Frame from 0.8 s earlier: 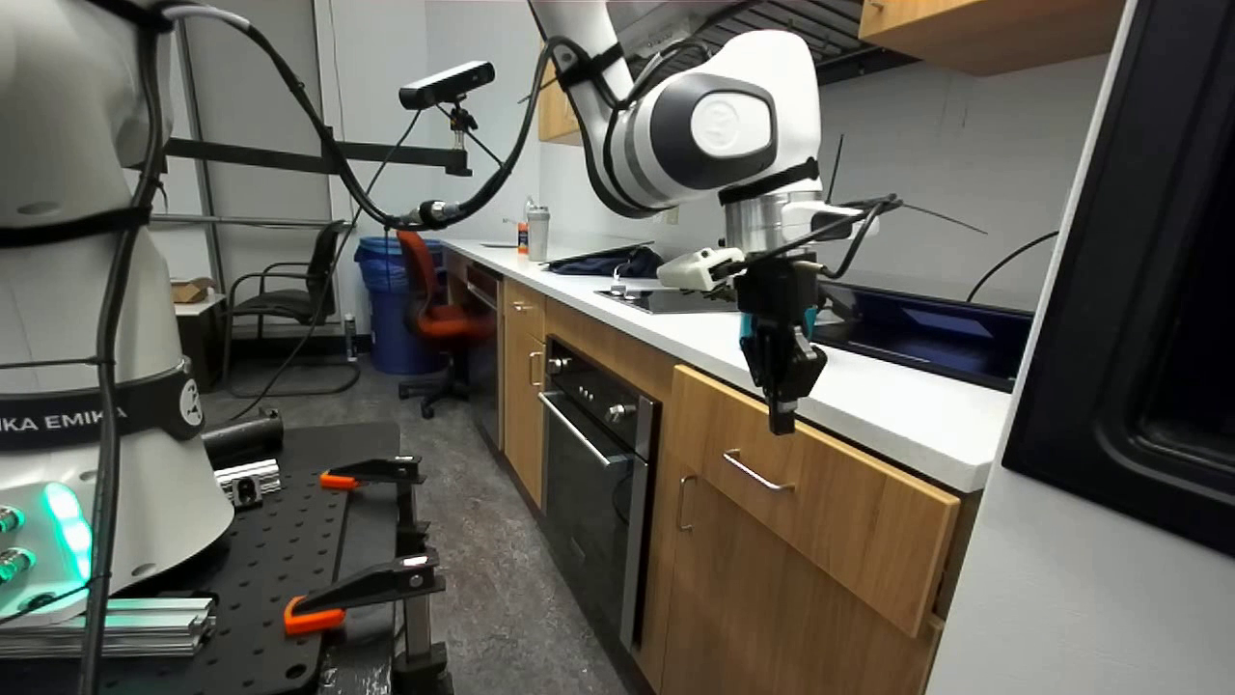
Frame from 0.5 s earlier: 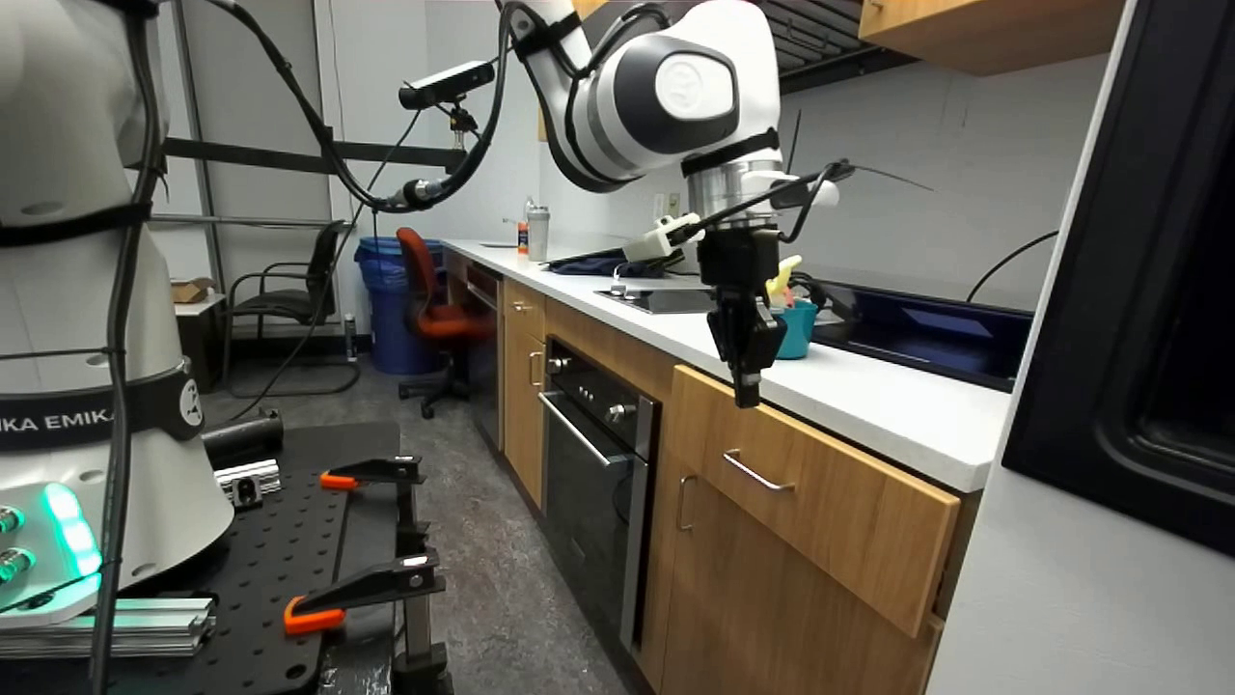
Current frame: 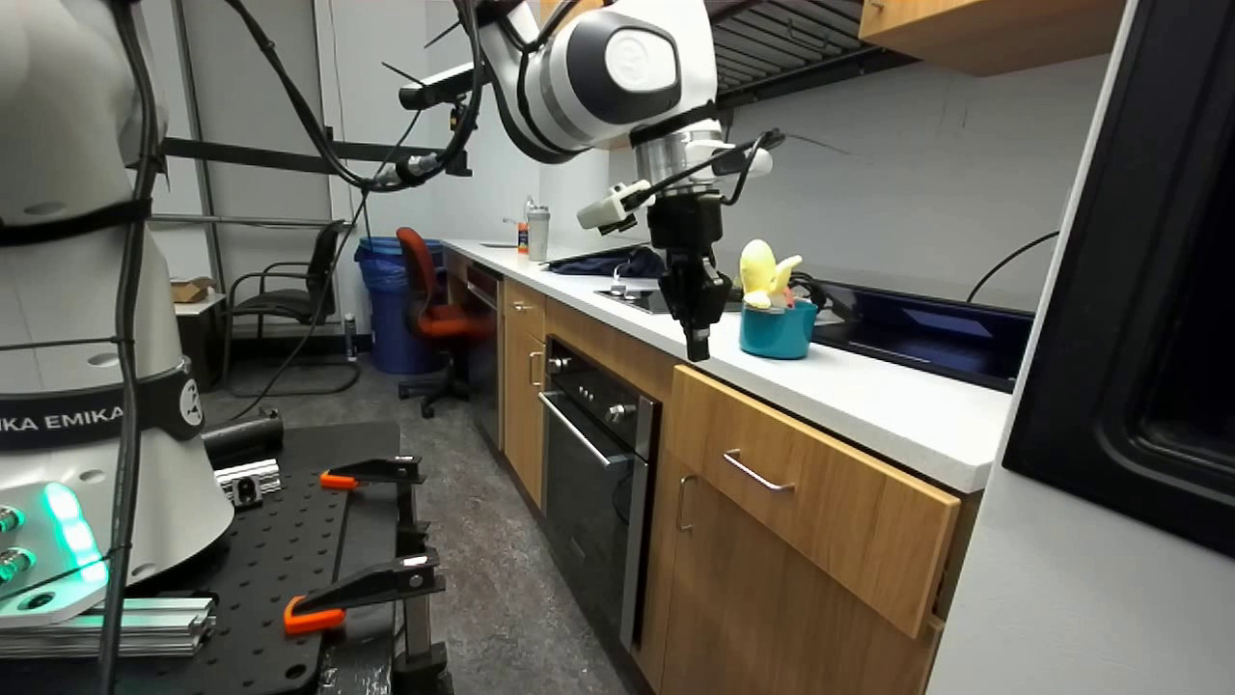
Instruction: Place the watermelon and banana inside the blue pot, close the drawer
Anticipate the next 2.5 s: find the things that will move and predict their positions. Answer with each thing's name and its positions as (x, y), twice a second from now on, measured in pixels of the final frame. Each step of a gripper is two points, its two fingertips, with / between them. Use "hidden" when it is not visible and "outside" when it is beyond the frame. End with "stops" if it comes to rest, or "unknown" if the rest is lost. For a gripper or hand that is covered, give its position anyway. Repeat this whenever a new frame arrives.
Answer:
gripper: (701, 359)/(701, 359) (667, 330)/(667, 330) (658, 310)/(647, 308) (653, 301)/(640, 300) (661, 284)/(629, 285) (653, 276)/(618, 278)

